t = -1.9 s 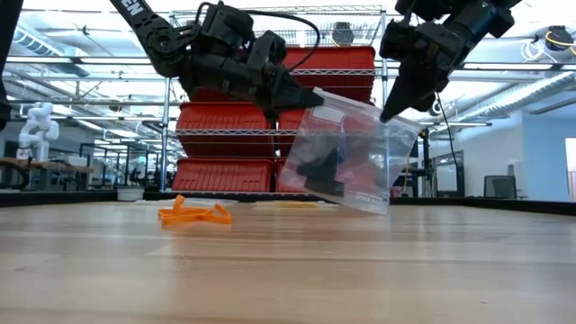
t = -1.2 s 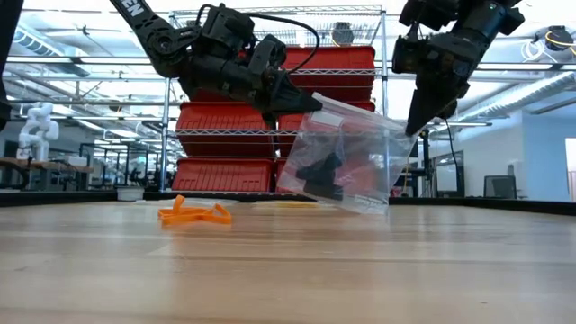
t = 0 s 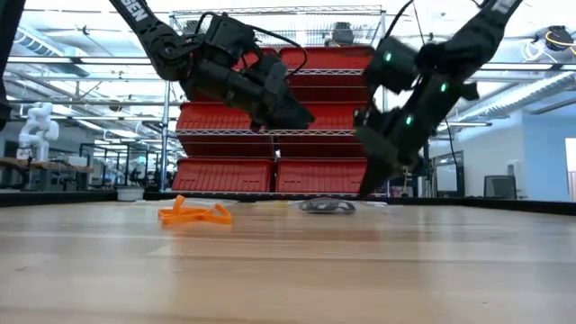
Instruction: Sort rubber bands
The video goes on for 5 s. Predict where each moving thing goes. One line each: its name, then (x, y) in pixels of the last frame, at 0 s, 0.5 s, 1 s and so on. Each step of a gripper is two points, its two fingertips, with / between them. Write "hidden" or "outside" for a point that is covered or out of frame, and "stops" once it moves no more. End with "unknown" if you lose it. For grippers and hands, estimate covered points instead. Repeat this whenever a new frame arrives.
clear zip bag with black rubber bands: (333, 206) (405, 208) (412, 208) stops
clear zip bag with white label: (185, 202) (185, 202) (185, 202) (188, 203) (193, 204) (195, 204) (195, 204) (225, 179) (263, 148) (273, 145) (282, 142)
robot's left gripper: (307, 126)/(314, 119) (283, 122)/(286, 119) (233, 163)/(237, 164) (186, 205)/(188, 208) (205, 180)/(207, 181) (198, 195)/(195, 203) (193, 206)/(193, 207) (207, 158)/(207, 158) (249, 119)/(249, 119) (253, 113)/(253, 113) (256, 111)/(256, 111)
robot's right gripper: (359, 195)/(359, 195) (427, 207)/(427, 207) (414, 172)/(414, 172) (406, 164)/(406, 164) (407, 164)/(407, 164) (407, 164)/(407, 164) (407, 164)/(407, 164) (392, 156)/(392, 156) (317, 69)/(318, 74) (287, 85)/(289, 92) (274, 101)/(274, 101)

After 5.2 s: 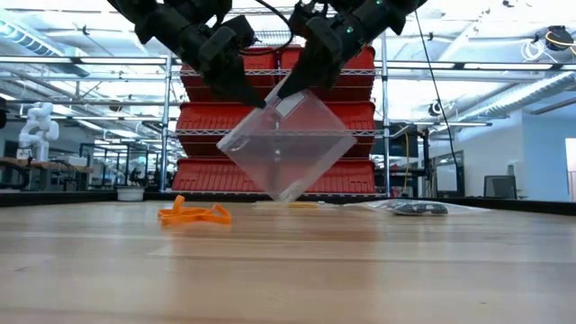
clear zip bag with white label: (286, 141) (297, 114) (307, 87) (315, 65) (314, 62) (313, 60) (310, 82) (304, 122) (302, 134) (302, 139) (297, 145)
robot's left gripper: (261, 107)/(261, 106) (263, 76)/(264, 71) (254, 67)/(252, 57) (258, 50)/(257, 39) (262, 52)/(261, 44) (262, 49)/(260, 41) (262, 51)/(262, 51) (259, 94)/(259, 94) (259, 99)/(259, 99) (258, 103)/(258, 103) (258, 106)/(258, 106)
robot's right gripper: (278, 95)/(278, 95) (316, 75)/(316, 75) (327, 37)/(327, 37) (321, 14)/(321, 14) (319, 7)/(319, 7) (320, 8)/(320, 8) (329, 29)/(329, 30) (305, 28)/(307, 38) (255, 68)/(261, 77) (255, 88)/(256, 89) (271, 99)/(271, 99)

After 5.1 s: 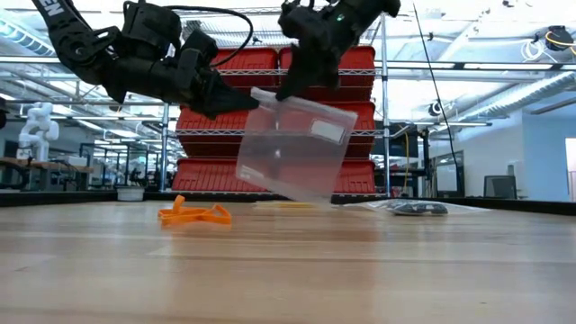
clear zip bag with white label: (296, 147) (295, 147) (294, 148) (293, 147) (288, 148) (281, 149) (276, 149) (270, 150) (265, 150) (257, 149) (249, 147)
robot's right gripper: (277, 98)/(278, 99) (324, 103)/(324, 103) (357, 98)/(357, 99) (295, 67)/(296, 69) (285, 105)/(285, 105) (289, 110)/(289, 110) (283, 114)/(283, 114) (276, 123)/(276, 123) (265, 133)/(265, 133) (266, 144)/(266, 144) (245, 124)/(250, 126)

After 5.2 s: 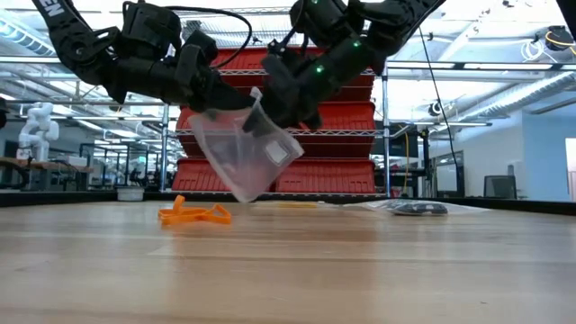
clear zip bag with white label: (246, 147) (266, 144) (287, 145) (286, 147) (286, 148) (286, 148) (286, 148) (287, 147) (294, 137) stops
orange rubber band: (211, 215) (211, 215) (211, 215) (211, 215) (212, 215) (229, 195) (279, 93) (285, 83) (294, 81) (295, 82) (296, 89)
robot's right gripper: (243, 127)/(252, 133) (261, 101)/(270, 111) (286, 53)/(292, 69) (236, 167)/(252, 176) (219, 208)/(235, 211) (227, 178)/(227, 178) (273, 73)/(273, 73) (290, 62)/(290, 62) (298, 61)/(298, 61) (295, 58)/(295, 58) (293, 77)/(293, 77)

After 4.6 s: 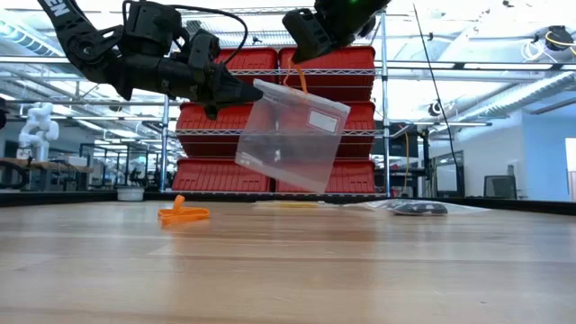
clear zip bag with white label: (293, 136) (289, 136) (285, 135) (286, 135) (290, 134) (287, 141) (263, 133) (259, 139) (255, 144) stops
orange rubber band: (295, 83) (296, 91) (296, 99) (297, 104) (299, 107) (285, 138) (265, 132) (260, 140) (256, 148) stops
robot's left gripper: (262, 96)/(262, 96) (264, 94)/(264, 94) (264, 93)/(264, 93) (264, 94)/(264, 94) (264, 94)/(264, 94) (262, 100)/(262, 100) (238, 95)/(238, 95) (233, 103)/(233, 103) stops
robot's right gripper: (295, 59)/(295, 59) (291, 80)/(291, 80) (279, 78)/(279, 78) (290, 95)/(290, 95) (281, 92)/(287, 94) (289, 60)/(297, 70) (207, 127)/(220, 142) (163, 187)/(183, 197) (182, 192)/(183, 193) (195, 162)/(197, 163) (200, 198)/(212, 200)

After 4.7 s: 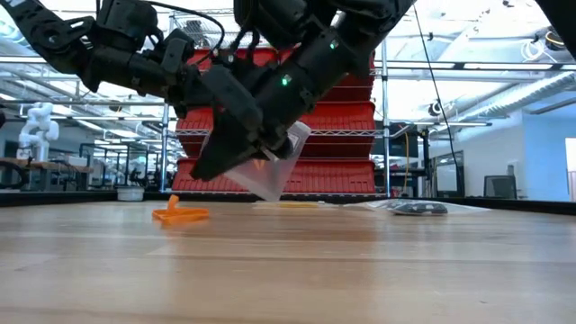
clear zip bag with white label: (255, 144) (255, 144) (255, 144) (254, 144) (254, 144) (255, 141) (250, 141) (241, 141) (241, 141) (234, 140) (235, 141)
orange rubber band: (256, 148) (256, 148) (256, 148) (256, 148) (256, 147) (256, 145) (252, 147) (243, 150) (243, 150) (237, 151) (238, 152)
orange rubber band: (185, 216) (189, 215) (206, 192) (245, 135) (275, 90) (272, 91) (260, 104) (255, 116) (256, 120) (250, 130) (249, 128)
robot's right gripper: (195, 175)/(203, 177) (200, 213)/(209, 214) (207, 169)/(207, 169) (272, 80)/(272, 80) (282, 65)/(282, 65) (274, 73)/(274, 73) (259, 87)/(259, 87) (249, 94)/(249, 94) (256, 102)/(256, 102) (242, 108)/(247, 109) (249, 109)/(249, 109)

